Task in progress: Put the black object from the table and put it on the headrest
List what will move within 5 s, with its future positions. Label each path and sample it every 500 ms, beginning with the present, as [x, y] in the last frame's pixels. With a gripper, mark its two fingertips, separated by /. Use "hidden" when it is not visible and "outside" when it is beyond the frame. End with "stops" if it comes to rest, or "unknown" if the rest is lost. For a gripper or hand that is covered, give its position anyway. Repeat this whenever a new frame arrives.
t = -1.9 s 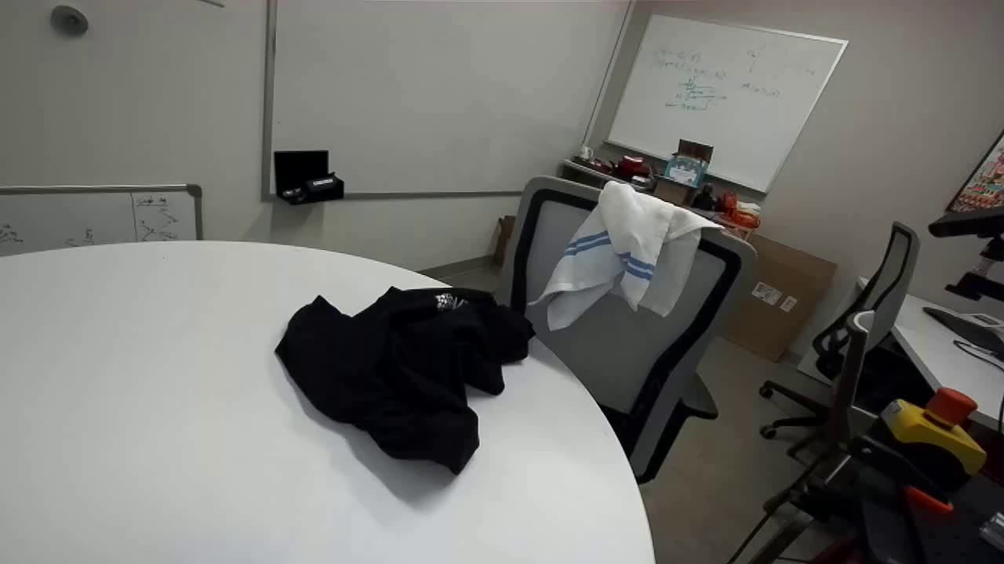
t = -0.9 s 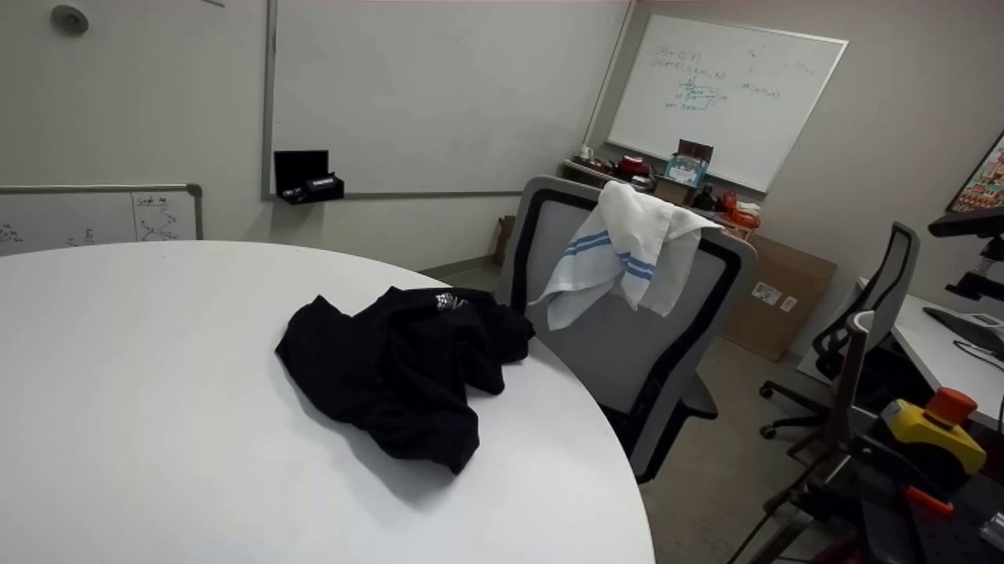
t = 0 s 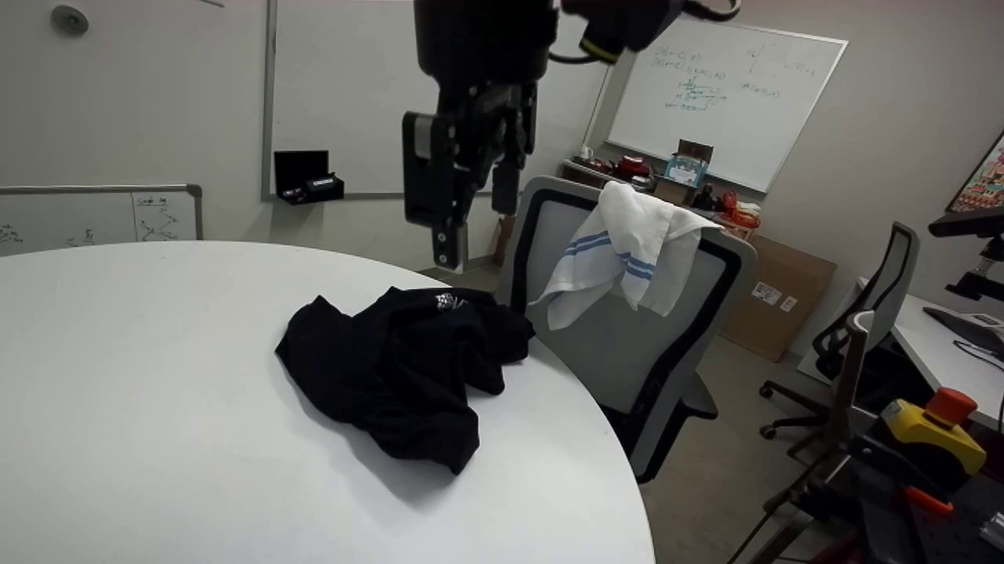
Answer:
black t-shirt: [405, 367] [405, 367] [405, 367] [405, 367] [405, 367] [405, 366] [406, 364] [408, 355] [412, 349] [441, 306] [592, 258]
gripper: [502, 210]/[453, 262] [460, 289]/[409, 349] [443, 361]/[397, 430] [428, 389]/[383, 462] [440, 400]/[400, 471] [447, 426]/[426, 465] [440, 439]/[438, 442] [427, 389]/[424, 392] [436, 251]/[432, 253] [525, 34]/[520, 32] outside

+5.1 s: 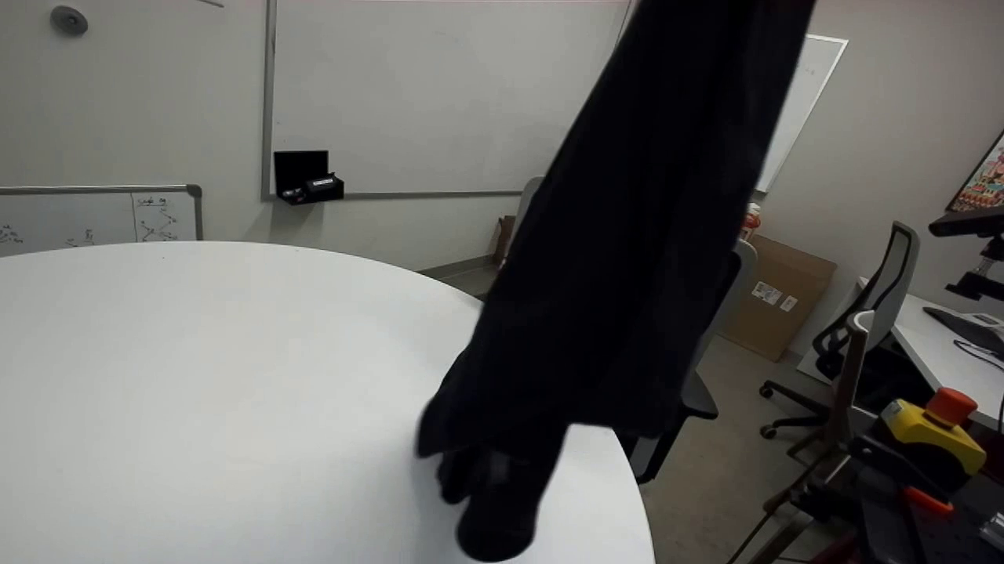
black t-shirt: [624, 254] [725, 226] [698, 185] [719, 185] [712, 182] [675, 187] [670, 190] [676, 198] [670, 222] [656, 262] [648, 285]
gripper: outside outside outside outside outside outside [745, 3]/[742, 2] [765, 37]/[763, 36] [767, 73]/[764, 72] [780, 72]/[748, 66] [788, 52]/[733, 41]

